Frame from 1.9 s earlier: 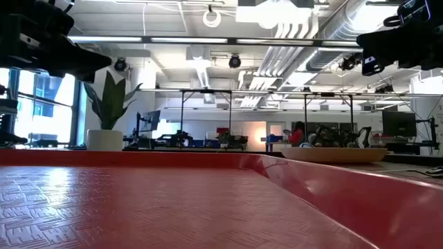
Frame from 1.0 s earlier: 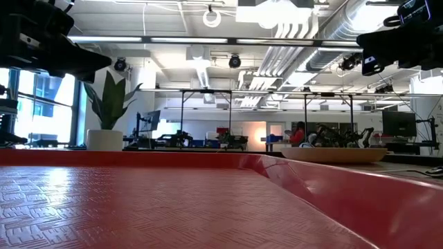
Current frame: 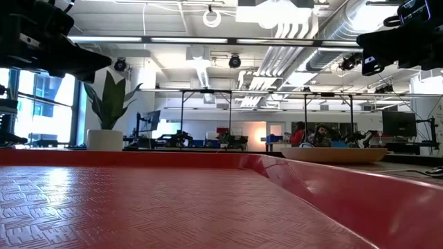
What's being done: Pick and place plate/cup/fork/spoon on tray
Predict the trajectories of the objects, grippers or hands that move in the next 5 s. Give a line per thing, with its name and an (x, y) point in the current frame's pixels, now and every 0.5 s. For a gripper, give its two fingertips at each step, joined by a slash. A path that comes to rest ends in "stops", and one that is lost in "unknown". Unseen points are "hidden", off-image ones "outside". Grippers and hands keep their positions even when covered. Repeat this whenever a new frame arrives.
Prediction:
orange plate: (334, 155) (334, 155) (334, 155) (334, 155) (334, 155) (334, 155) (334, 155) (329, 154) (305, 147) (280, 140) (224, 94)
robot's left gripper: (110, 62)/(110, 62) (110, 62)/(110, 62) (110, 62)/(110, 62) (121, 51)/(121, 51) (119, 33)/(119, 33) (129, 56)/(130, 54) (143, 49)/(145, 42) (143, 57)/(146, 50) (144, 58)/(146, 52) (143, 66)/(145, 59) (146, 49)/(147, 41)
robot's right gripper: (359, 39)/(359, 39) (359, 39)/(359, 39) (352, 44)/(352, 44) (345, 50)/(345, 50) (336, 54)/(336, 54) (342, 90)/(342, 90) (371, 127)/(374, 126) (374, 151)/(395, 151) (375, 163)/(383, 164) (325, 140)/(325, 140) (280, 99)/(280, 99)

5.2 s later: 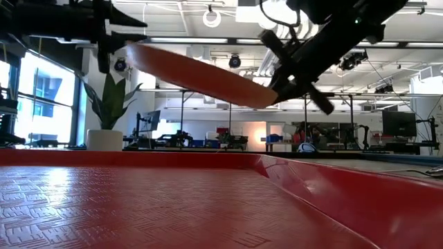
orange plate: (201, 76) (106, 122) (74, 147) (62, 163) stops
robot's left gripper: (148, 34)/(148, 25) (144, 15)/(145, 9) (139, 10)/(139, 4) (135, 14)/(136, 9) (135, 16)/(136, 11) (139, 30)/(141, 25) (145, 51)/(147, 46) (151, 74)/(154, 66) (164, 68)/(168, 61) (173, 52)/(176, 44) (173, 55)/(177, 46)
robot's right gripper: (256, 105)/(256, 105) (192, 118)/(192, 118) (134, 130)/(134, 130) (144, 141)/(156, 144) (203, 63)/(214, 67) outside (304, 19)/(314, 41) outside/(418, 16) outside outside outside

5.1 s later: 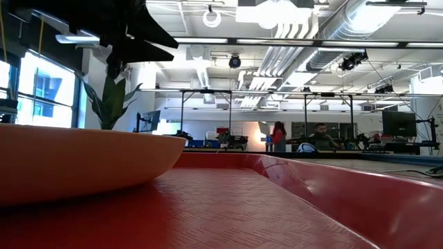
translucent red cup: hidden hidden hidden hidden hidden hidden hidden hidden (311, 40) (249, 79) (225, 113)
robot's left gripper: (174, 58)/(178, 47) (179, 64)/(183, 52) (175, 58)/(178, 44) (182, 67)/(185, 57) (184, 74)/(187, 65) (185, 74)/(187, 67) (187, 79)/(190, 73) (187, 81)/(191, 75) (184, 84)/(188, 79) (166, 95)/(167, 93) (157, 104)/(159, 103)
robot's right gripper: outside outside outside outside outside outside outside outside (358, 49)/(358, 49) (261, 85)/(261, 85) (247, 103)/(251, 105)

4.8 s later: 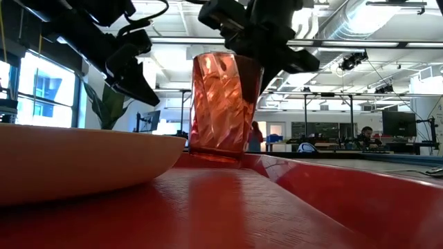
translucent red cup: (224, 107) (226, 122) stops
metal spoon with orange handle: (437, 171) (437, 171) (437, 171) (437, 171) (437, 171) (437, 171) (410, 167) (354, 89) (248, 50) (219, 31) (209, 26)
robot's left gripper: (157, 104)/(159, 103) (157, 104)/(159, 103) (165, 95)/(166, 95) (180, 77)/(183, 74) (183, 73)/(186, 68) (185, 68)/(187, 65) (185, 67)/(186, 66) (192, 64)/(195, 58) (224, 25)/(224, 18) (222, 29)/(221, 22) (222, 29)/(222, 29)
robot's right gripper: (247, 102)/(247, 102) (241, 99)/(256, 106) (286, 37)/(307, 46) (425, 131)/outside outside (439, 174)/outside (427, 167)/(431, 169) (375, 79)/(375, 79) (290, 37)/(290, 37) (247, 9)/(247, 9) (246, 13)/(246, 13)

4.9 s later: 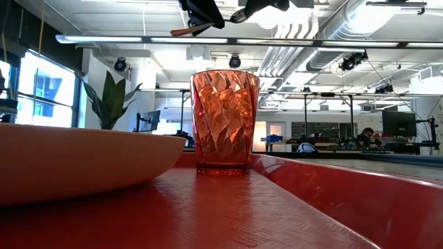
metal spoon with orange handle: (208, 25) (213, 32) (133, 56) (79, 85) (24, 114) hidden hidden hidden hidden hidden hidden
robot's left gripper: (222, 29)/(222, 28) (219, 35)/(219, 35) (145, 63)/(145, 63) (40, 95)/(40, 95) (5, 121)/(5, 120) outside outside outside outside (93, 59)/(95, 56) (129, 62)/(130, 60)
robot's right gripper: (246, 12)/(246, 12) (239, 19)/(242, 21) (246, 31)/(251, 33) (251, 38)/(256, 39) (252, 38)/(258, 40) (250, 33)/(256, 36) (249, 29)/(255, 32) (250, 29)/(256, 31) (256, 45)/(261, 48) (235, 92)/(241, 98) (224, 128)/(237, 135)

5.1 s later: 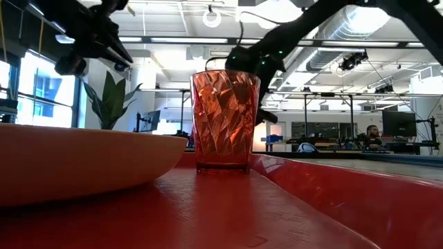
robot's left gripper: (130, 66)/(132, 63) (140, 76)/(141, 74) (163, 87)/(164, 85) (188, 84)/(188, 83) (203, 108)/(204, 107) (197, 108)/(199, 105) (191, 83)/(193, 80) stops
robot's right gripper: (225, 131)/(238, 137) (208, 131)/(221, 138) (232, 118)/(244, 120) (257, 111)/(271, 118) (253, 113)/(267, 126) (249, 114)/(260, 126) (225, 137)/(237, 144) (217, 147)/(224, 152) (217, 151)/(224, 156) (220, 153)/(221, 153) (233, 124)/(233, 124)

